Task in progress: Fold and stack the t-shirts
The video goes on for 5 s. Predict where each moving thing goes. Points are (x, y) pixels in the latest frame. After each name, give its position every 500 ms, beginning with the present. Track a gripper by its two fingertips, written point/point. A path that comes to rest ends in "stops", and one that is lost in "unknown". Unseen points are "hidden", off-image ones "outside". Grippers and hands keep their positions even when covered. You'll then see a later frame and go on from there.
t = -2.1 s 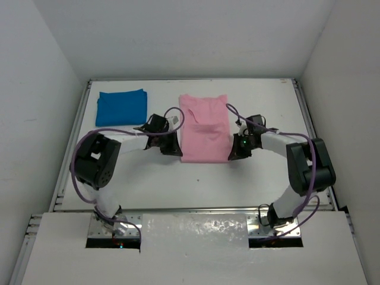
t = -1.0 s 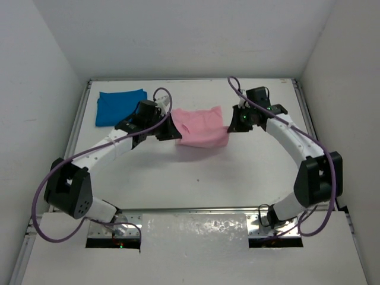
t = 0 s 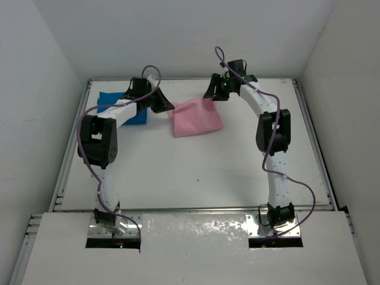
pink t-shirt: (195, 118) (194, 118) (194, 118) (193, 118) (193, 124) (197, 141) (200, 156) (202, 163) stops
robot's left gripper: (173, 108)/(174, 107) (162, 99)/(169, 95) (166, 114)/(175, 112) (164, 132)/(173, 130) (174, 133)/(175, 133) (172, 153)/(174, 153) (163, 169)/(174, 168) (165, 151)/(175, 151) (167, 158)/(176, 157) (171, 154)/(179, 153) (173, 156)/(180, 155)
robot's right gripper: (205, 97)/(212, 99) (212, 96)/(223, 99) (215, 121)/(225, 123) (213, 123)/(222, 126) (214, 130)/(215, 131) (218, 158)/(218, 158) (224, 169)/(232, 169) (222, 151)/(230, 151) (217, 146)/(223, 145) stops

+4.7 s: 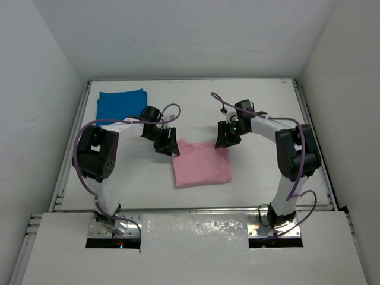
pink t-shirt: (202, 163) (202, 163) (202, 162) (201, 156) (204, 146) (209, 150) (209, 150) (209, 150) (211, 153) (212, 155) (214, 158)
robot's left gripper: (173, 155)/(180, 154) (174, 157)/(178, 157) (179, 151)/(180, 151) (183, 137)/(184, 137) (195, 122)/(196, 122) (201, 124)/(208, 122) (190, 124)/(200, 125) (180, 141)/(191, 142) (177, 150)/(187, 152) (176, 140)/(187, 141) (178, 137)/(188, 138)
robot's right gripper: (216, 147)/(222, 146) (216, 148)/(222, 148) (220, 150)/(220, 150) (223, 147)/(223, 147) (228, 151)/(228, 151) (233, 148)/(238, 149) (227, 145)/(236, 146) (226, 151)/(233, 151) (231, 158)/(231, 158) (235, 158)/(235, 158) (228, 169)/(231, 169)

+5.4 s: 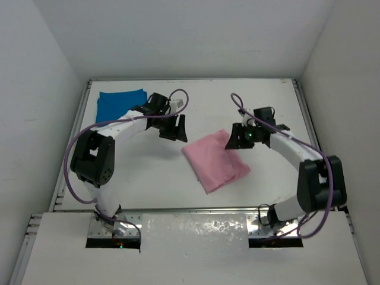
pink t-shirt: (216, 161) (216, 161) (215, 161) (214, 161) (214, 160) (216, 160) (220, 160) (222, 158) (227, 157) (230, 156) (231, 156)
robot's left gripper: (177, 140)/(187, 141) (177, 145)/(187, 145) (177, 144)/(187, 145) (176, 144)/(187, 145) (177, 143)/(187, 143) (177, 141)/(187, 142) (178, 141)/(188, 141) (182, 153)/(192, 153) (193, 154)/(202, 155) (196, 158)/(205, 159) (204, 158)/(213, 156)
robot's right gripper: (226, 148)/(233, 147) (220, 148)/(227, 148) (219, 151)/(225, 151) (216, 153)/(217, 154) (215, 151)/(215, 152) (219, 150)/(219, 150) (222, 149)/(222, 149) (223, 144)/(223, 144) (229, 144)/(229, 145) stops

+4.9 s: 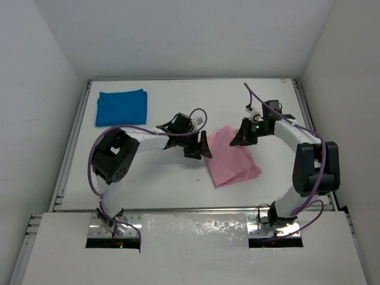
pink t-shirt: (230, 156) (231, 156) (235, 156) (236, 156) (236, 156) (225, 158) (220, 162) (220, 167) (221, 169) (222, 173) (221, 176)
robot's left gripper: (202, 158)/(212, 157) (207, 158)/(216, 155) (207, 157)/(217, 154) (212, 160)/(222, 157) (218, 156)/(219, 156) (200, 158)/(201, 157) (195, 138)/(205, 137) (207, 130)/(214, 131) (220, 136)/(226, 138) (225, 144)/(229, 146) (223, 153)/(224, 153)
robot's right gripper: (231, 144)/(231, 144) (232, 143)/(232, 143) (238, 143)/(238, 143) (238, 143)/(238, 143) (237, 143)/(237, 143) (225, 146)/(225, 146) (225, 155)/(225, 155) (227, 161)/(227, 161) (227, 163)/(227, 163) stops

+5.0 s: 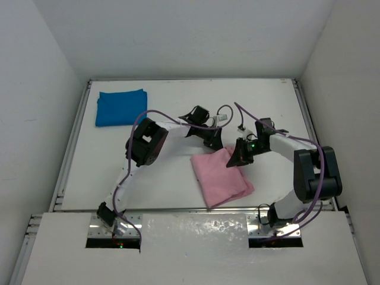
pink t-shirt: (221, 176) (220, 172) (221, 169) stops
robot's left gripper: (224, 153)/(224, 153) (213, 145)/(213, 145) (212, 145)/(212, 145) (210, 144)/(212, 144) (194, 124)/(198, 124) (219, 130)/(223, 131) (217, 144)/(221, 144) (217, 147)/(220, 147) (215, 145)/(219, 146) (214, 144)/(217, 145) (213, 135)/(217, 136)
robot's right gripper: (227, 166)/(227, 166) (229, 166)/(229, 166) (229, 152)/(229, 152) (228, 154)/(231, 155) (238, 142)/(245, 145) (244, 160)/(250, 163) (245, 167)/(252, 169) (245, 167)/(252, 169) (248, 170)/(249, 170) (256, 171)/(261, 172) (246, 151)/(252, 154)

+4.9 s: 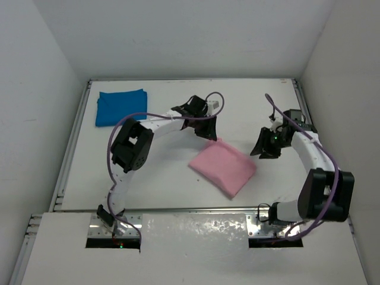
robot's left gripper: (212, 139)/(217, 140) (202, 132)/(206, 132) (188, 131)/(192, 131) (189, 129)/(194, 129) (190, 130)/(195, 130) (188, 150)/(195, 151) (194, 150)/(202, 151) (200, 152)/(208, 153) (202, 150)/(212, 151) (203, 151)/(210, 153) (206, 158)/(211, 160)
robot's right gripper: (251, 155)/(258, 157) (216, 157)/(219, 160) (210, 167)/(213, 170) (209, 170)/(211, 173) (207, 177)/(210, 180) (234, 169)/(234, 170) (257, 184)/(257, 184) (257, 174)/(257, 174) stops

